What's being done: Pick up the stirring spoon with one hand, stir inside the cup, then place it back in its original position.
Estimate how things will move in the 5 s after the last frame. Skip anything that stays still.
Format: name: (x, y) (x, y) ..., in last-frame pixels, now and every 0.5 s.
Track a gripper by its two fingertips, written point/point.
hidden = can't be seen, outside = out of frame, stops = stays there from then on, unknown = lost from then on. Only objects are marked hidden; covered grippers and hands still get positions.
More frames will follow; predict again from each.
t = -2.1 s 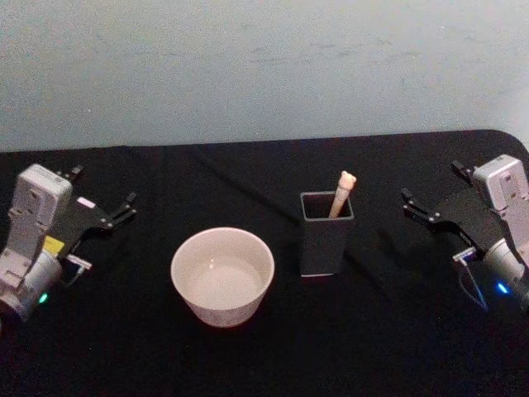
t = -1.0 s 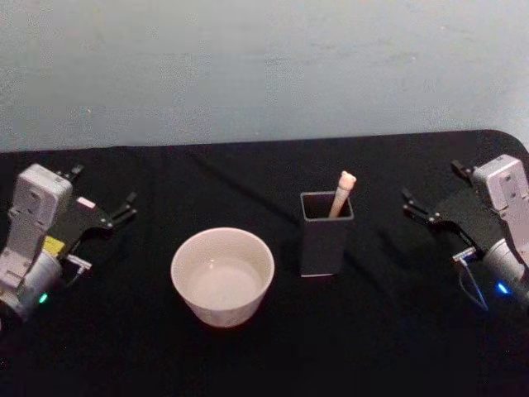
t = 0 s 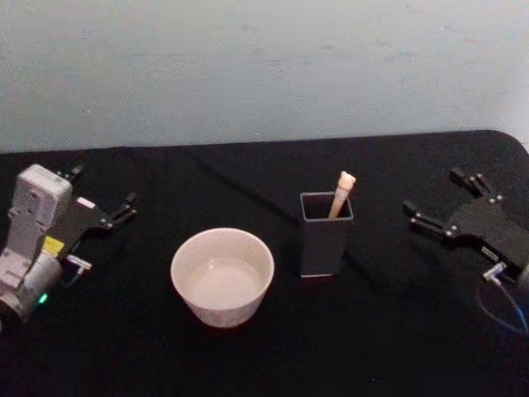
metal spoon with beige handle: (332, 218) (332, 218) (332, 218) (332, 218) (332, 218) (332, 218) (332, 218) (333, 218) (333, 218) (336, 208) (341, 184)
robot's right gripper: (408, 205)/(453, 175) (372, 220)/(412, 187) (346, 211)/(383, 183) (332, 198)/(369, 174) (329, 198)/(366, 175) (329, 197)/(366, 175) (336, 192)/(358, 178) (345, 188)/(353, 183) (345, 188)/(353, 183) (348, 182)/(356, 177) (361, 150)/(370, 146)

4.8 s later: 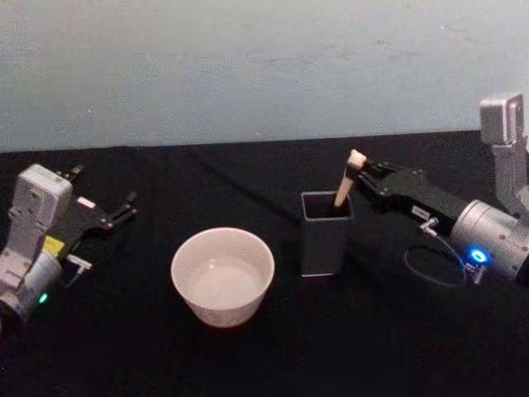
metal spoon with beige handle: (338, 202) (346, 158) (328, 134) (285, 165) (259, 217) (246, 251) (216, 263) (223, 238) (242, 234) (245, 253) (218, 252)
robot's right gripper: (354, 166)/(362, 162) (371, 122)/(379, 118) (358, 90)/(366, 86) (305, 122)/(313, 117) (271, 181)/(279, 173) (253, 216)/(260, 208) (219, 231)/(226, 222) (215, 203)/(223, 195) (243, 196)/(251, 188) (250, 221)/(257, 212) (216, 222)/(223, 213)

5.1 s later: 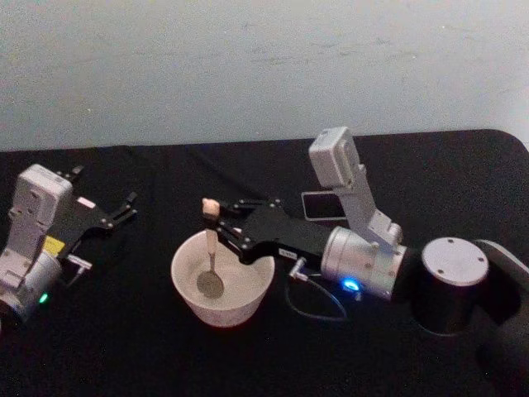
metal spoon with beige handle: (212, 251) (226, 222) (242, 243) (229, 263) (212, 246) (219, 249) (231, 256) (231, 268) (219, 257) (228, 235) (248, 243)
robot's right gripper: (211, 217)/(219, 208) (225, 188)/(233, 180) (245, 210)/(252, 201) (229, 231)/(236, 221) (204, 217)/(212, 207) (225, 200)/(233, 192) (244, 218)/(251, 209) (232, 239)/(239, 229) (210, 223)/(217, 214) (226, 199)/(234, 191) (255, 209)/(263, 200)

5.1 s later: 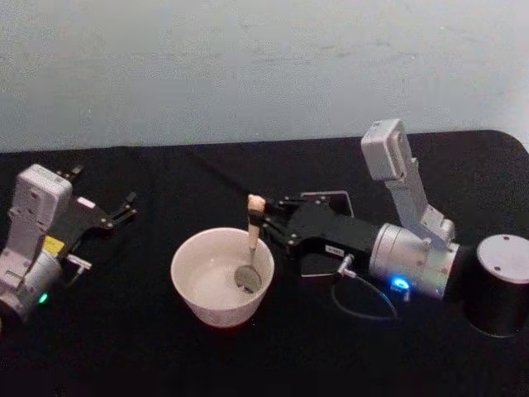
metal spoon with beige handle: (252, 246) (227, 262) (229, 248) (231, 234) (264, 202) (304, 167) (339, 146) (352, 155) (344, 180) (336, 204) (332, 217)
robot's right gripper: (256, 212)/(263, 204) (231, 229)/(238, 220) (224, 217)/(231, 209) (232, 202)/(240, 194) (261, 163)/(270, 157) (320, 117)/(329, 113) (366, 105)/(375, 102) (374, 116)/(383, 113) (362, 143)/(370, 139) (350, 170)/(359, 166) (345, 187)/(354, 182)

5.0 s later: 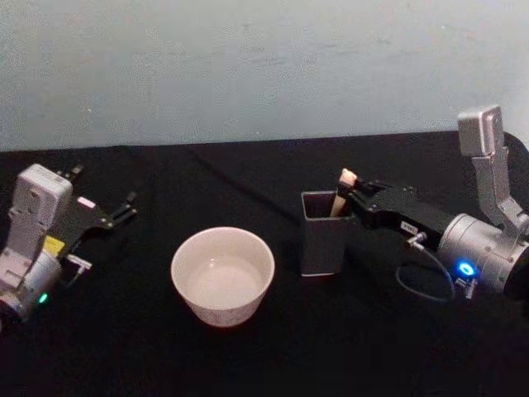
robot's right gripper: (345, 187)/(354, 182) (345, 192)/(354, 188) (345, 192)/(354, 188) (336, 195)/(360, 183) (329, 199)/(368, 181) (342, 157)/(386, 140) (385, 148)/(439, 133) (383, 206)/(432, 189) stops

